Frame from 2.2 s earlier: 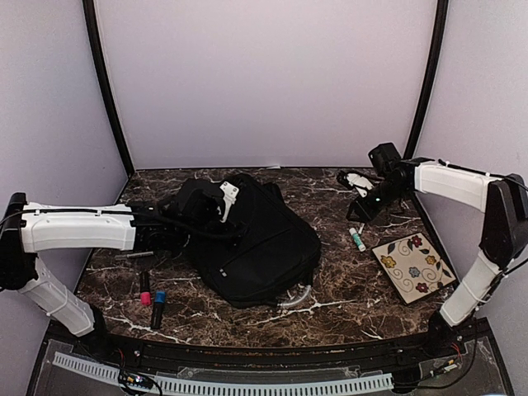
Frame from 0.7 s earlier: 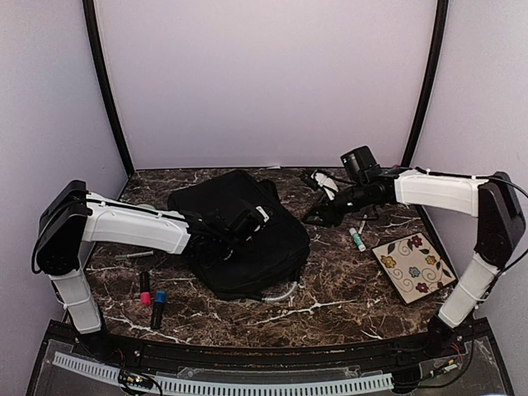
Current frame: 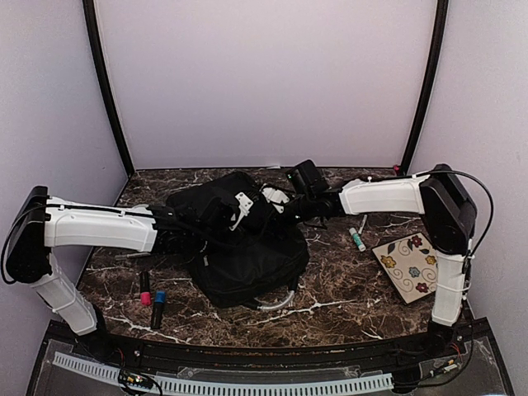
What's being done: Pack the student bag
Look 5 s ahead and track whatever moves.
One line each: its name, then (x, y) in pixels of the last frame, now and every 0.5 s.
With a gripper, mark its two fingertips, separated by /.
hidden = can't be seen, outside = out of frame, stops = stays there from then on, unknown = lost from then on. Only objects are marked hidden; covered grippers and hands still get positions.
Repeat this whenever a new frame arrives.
robot's left gripper: (236, 224)/(237, 224) (233, 227)/(238, 231) (235, 225)/(248, 239) (231, 208)/(241, 218) (240, 221)/(243, 225) (243, 225)/(243, 225) (245, 219)/(246, 219) (248, 220)/(248, 220) stops
robot's right gripper: (259, 231)/(268, 217) (259, 218)/(262, 214) (261, 217)/(264, 214) (259, 224)/(267, 215) (266, 231)/(276, 221) (271, 237)/(274, 230) (266, 241)/(271, 237) (307, 209)/(313, 201) (348, 236)/(359, 227) (355, 246)/(365, 239) (357, 245)/(362, 241)

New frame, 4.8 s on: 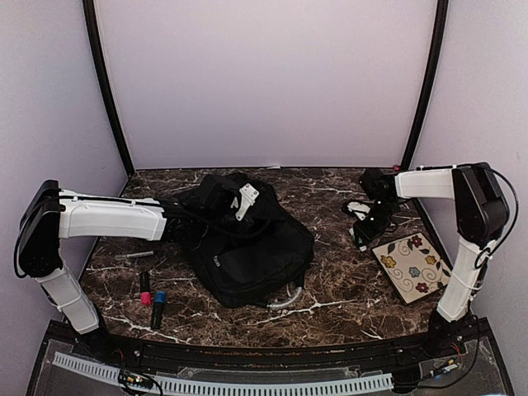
white and green glue stick: (357, 239) (354, 240) (346, 219) (298, 238) (266, 239) (236, 240) hidden (236, 243) (232, 245) stops
robot's right gripper: (358, 245)/(364, 240) (355, 246)/(360, 243) (347, 225)/(351, 223) (300, 244)/(301, 242) (267, 247)/(270, 247) (239, 231)/(246, 237) (237, 231)/(245, 240) (277, 255)/(281, 252) (348, 220)/(358, 220) (358, 222)/(371, 223) (357, 211)/(366, 211)

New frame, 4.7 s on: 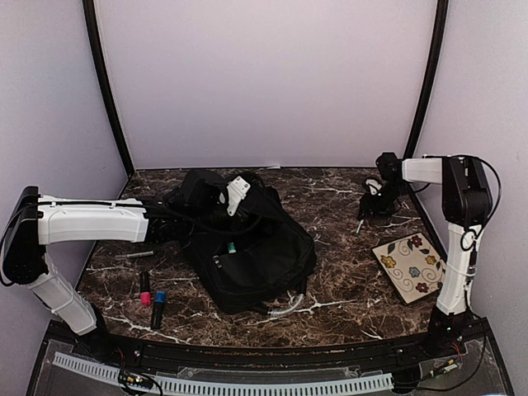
black backpack: (245, 243) (245, 243) (245, 243) (245, 243) (246, 243) (248, 242) (254, 241) (263, 240) (260, 239) stops
white and green glue stick: (231, 246) (231, 246) (231, 246) (231, 246) (232, 246) (234, 246) (243, 244) (261, 241) stops
white pen with blue cap: (362, 221) (356, 220) (344, 229) (330, 222) (316, 215) (303, 217) (291, 244) (294, 239) (278, 226) (270, 229) (270, 230)
robot's left gripper: (248, 214)/(249, 215) (248, 215)/(249, 215) (249, 215)/(249, 215) (249, 215)/(249, 215) (249, 215)/(249, 215) (249, 216)/(250, 216) (261, 210)/(262, 210) (275, 207)/(276, 207) (274, 209)/(274, 209) stops
robot's right gripper: (359, 218)/(372, 219) (350, 214)/(357, 213) (337, 231)/(344, 226) (345, 233)/(349, 231) (336, 204)/(338, 203) (302, 235)/(302, 235) (296, 247)/(297, 247) (298, 238)/(300, 238) (279, 222)/(281, 225) (270, 213)/(276, 221) (292, 188)/(297, 188)

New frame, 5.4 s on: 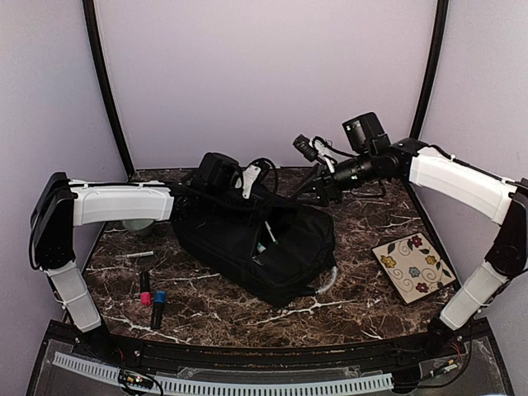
black backpack: (256, 238) (256, 243) (254, 241) (253, 240) (260, 242) (276, 234) (282, 231) (278, 231) stops
white and green glue stick: (259, 246) (253, 252) (251, 249) (251, 250) (255, 251) (261, 237) (265, 230) (263, 230) (257, 231) stops
white pen with blue cap: (269, 230) (267, 236) (263, 234) (264, 234) (268, 236) (282, 227) (288, 224) (285, 225) stops
robot's left gripper: (270, 211)/(270, 211) (267, 217)/(267, 218) (263, 213)/(263, 213) (251, 206)/(264, 209) (203, 246)/(203, 246) (223, 241)/(223, 241) (214, 219)/(228, 221) (165, 272)/(179, 274) (149, 296)/(164, 296) (147, 309)/(160, 309) (152, 310)/(163, 310)
robot's right gripper: (293, 199)/(296, 190) (290, 222)/(294, 207) (276, 215)/(282, 199) (268, 210)/(269, 206) (276, 209)/(277, 208) (290, 207)/(290, 206) (298, 208)/(299, 206) (295, 210)/(296, 209) stops

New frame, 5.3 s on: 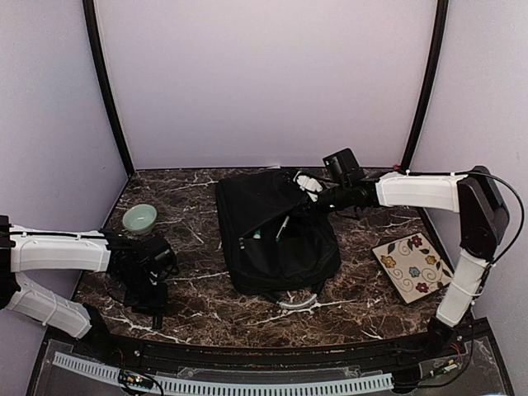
black marker with blue cap: (158, 309) (168, 299) (234, 271) (275, 254) (287, 237) hidden hidden hidden hidden hidden hidden
robot's left gripper: (152, 313)/(164, 313) (163, 303)/(173, 303) (230, 271)/(239, 273) (282, 258)/(290, 257) (280, 241)/(288, 237) (269, 228)/(284, 219) (270, 227)/(284, 217) (281, 229)/(281, 229) (277, 226)/(277, 226) (277, 230)/(283, 230) (234, 239)/(251, 243)

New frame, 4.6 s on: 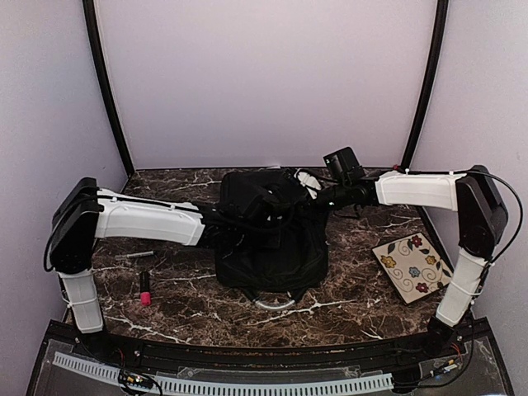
black marker with pink cap: (144, 288) (144, 288) (144, 288) (144, 288) (144, 288) (144, 288) (144, 288) (145, 287) (169, 276) (200, 264) (233, 256)
robot's left gripper: (275, 232)/(282, 233) (191, 236)/(226, 245) (109, 225)/(143, 222) (115, 261)/(137, 255) (127, 284)/(144, 276) (137, 290)/(155, 285) (137, 288)/(151, 284) (139, 288)/(152, 284) (147, 288)/(156, 286) (222, 261)/(230, 261) (282, 266)/(290, 265)

